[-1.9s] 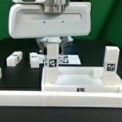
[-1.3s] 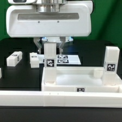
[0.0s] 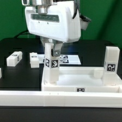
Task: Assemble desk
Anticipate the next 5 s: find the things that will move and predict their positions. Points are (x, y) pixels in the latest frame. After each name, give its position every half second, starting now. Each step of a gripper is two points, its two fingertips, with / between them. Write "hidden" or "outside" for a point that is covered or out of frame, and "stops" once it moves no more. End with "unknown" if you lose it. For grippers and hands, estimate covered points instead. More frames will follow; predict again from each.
gripper: (49, 54)/(54, 56) (43, 53)/(62, 56) (40, 55)/(64, 56) (39, 56)/(64, 55) (42, 57)/(60, 55) (45, 56)/(56, 55) (45, 56)/(56, 56) (46, 56)/(56, 57) (49, 56)/(55, 58) (46, 55)/(58, 59) (42, 56)/(64, 58)

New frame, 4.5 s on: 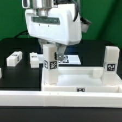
gripper: (46, 55)/(58, 59) (42, 56)/(64, 58) (40, 57)/(65, 56) (39, 58)/(63, 56) (44, 58)/(57, 56) (44, 58)/(55, 57) (44, 57)/(55, 58) (46, 57)/(54, 58) (45, 56)/(57, 59) (42, 57)/(65, 59) (41, 58)/(66, 57)

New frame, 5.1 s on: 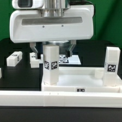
gripper: (41, 59)/(65, 57) (41, 60)/(63, 56) (47, 59)/(57, 57) (45, 58)/(56, 58) (45, 58)/(55, 59) (47, 58)/(53, 60) (45, 57)/(56, 61) (39, 57)/(61, 59) (39, 59)/(64, 57) (41, 59)/(60, 57) (45, 59)/(56, 58)

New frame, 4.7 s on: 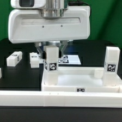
white desk leg: (51, 66) (50, 66) (50, 66) (50, 66) (51, 66) (51, 66) (51, 66) (51, 66) (51, 66) (49, 66) (46, 65)
white desk top: (80, 80) (80, 80) (80, 80) (80, 80) (80, 80) (80, 80) (80, 80) (80, 80) (80, 80) (79, 81) (76, 81)
white desk leg: (111, 67) (111, 67) (112, 67) (112, 67) (112, 67) (112, 67) (112, 67) (112, 67) (112, 67) (110, 68) (107, 69)
gripper: (44, 59)/(58, 57) (44, 58)/(55, 58) (44, 58)/(54, 58) (46, 57)/(53, 59) (46, 56)/(55, 60) (43, 57)/(63, 60) (40, 59)/(64, 59) (38, 59)/(63, 57) (45, 59)/(56, 58) (42, 58)/(53, 58) (41, 58)/(50, 59)

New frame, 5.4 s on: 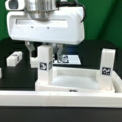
white desk leg: (45, 65) (45, 65) (45, 65) (45, 65) (45, 65) (45, 65) (45, 65) (45, 65) (45, 65) (51, 67) (50, 68)
white desk top: (76, 81) (76, 81) (76, 81) (76, 81) (76, 81) (76, 81) (76, 81) (76, 81) (76, 81) (79, 81) (79, 81)
white desk leg: (107, 70) (107, 70) (107, 70) (107, 70) (107, 70) (107, 70) (107, 70) (107, 70) (107, 70) (112, 68) (113, 69)
gripper: (37, 57)/(54, 59) (52, 42)/(70, 44) (55, 42)/(74, 44) (61, 42)/(77, 45) (65, 44)/(73, 49) (70, 47)/(72, 54) (72, 54)/(74, 62) (71, 64)/(73, 74) (70, 67)/(72, 75) (70, 70)/(71, 72) (71, 70)/(72, 71)

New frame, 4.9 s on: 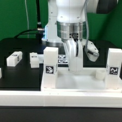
white desk leg: (51, 68) (50, 69) (50, 68) (62, 68) (81, 66) (96, 64) (101, 61) (101, 58) (96, 56) (88, 55) hidden
white desk top: (80, 82) (77, 80) (70, 79) (70, 77) (72, 75) (77, 74) (78, 73) (74, 72) (67, 72) (60, 72) (61, 73)
white desk leg: (114, 69) (111, 67) (103, 62) (102, 59) (97, 54) (91, 51) hidden hidden hidden hidden (37, 52)
gripper: (71, 70)/(72, 71) (66, 69)/(66, 70) (56, 68)/(57, 69) (53, 68)/(54, 69) (51, 69)/(53, 69) (53, 69)/(55, 69) (57, 73)/(59, 73) (54, 73)/(56, 73) (57, 76)/(59, 76) (57, 77)/(58, 76) (65, 79)/(64, 78)

